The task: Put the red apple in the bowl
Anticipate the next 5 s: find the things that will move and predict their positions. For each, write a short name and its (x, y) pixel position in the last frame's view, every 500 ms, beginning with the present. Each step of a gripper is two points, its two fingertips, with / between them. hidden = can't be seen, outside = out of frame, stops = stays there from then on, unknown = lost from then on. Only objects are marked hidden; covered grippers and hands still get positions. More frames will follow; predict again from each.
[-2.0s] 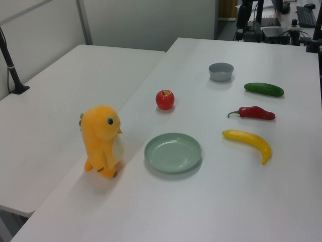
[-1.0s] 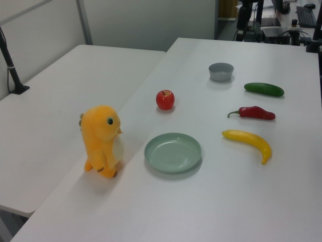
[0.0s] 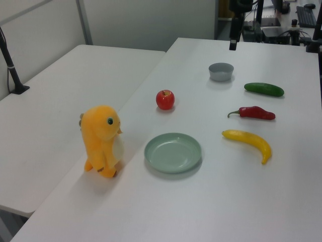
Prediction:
red apple: (165, 100) (165, 100) (165, 100) (165, 100) (165, 100) (165, 100) (165, 100) (165, 100) (165, 101) (165, 90) (172, 64)
gripper: (235, 42)/(232, 49) (214, 43)/(209, 51) (193, 55)/(187, 65) (181, 63)/(173, 72) (171, 67)/(162, 76) (169, 78)/(161, 88) (169, 86)/(161, 97) (169, 92)/(161, 103) (168, 95)/(162, 106) (169, 91)/(162, 102) (175, 59)/(167, 68)

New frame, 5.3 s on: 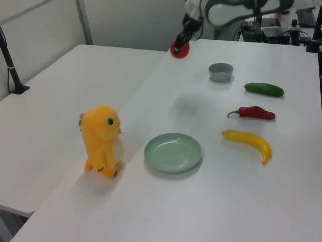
red apple: (180, 49) (205, 35) (221, 39) (224, 53) (222, 62) (219, 68) stops
gripper: (185, 45)/(176, 53) (210, 30)/(205, 38) (226, 34)/(223, 41) (227, 49)/(225, 57) (224, 57)/(220, 65) (222, 65)/(218, 73) (222, 65)/(218, 74) (222, 62)/(218, 71) (225, 41)/(219, 48) (248, 10)/(238, 12) (257, 13)/(245, 15)

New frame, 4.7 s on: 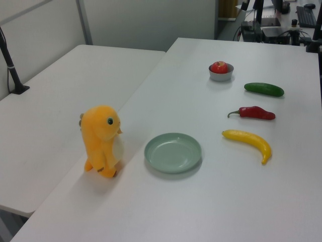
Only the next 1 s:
gripper: (255, 9)/(244, 10) (256, 23)/(244, 28) (244, 36)/(236, 44)

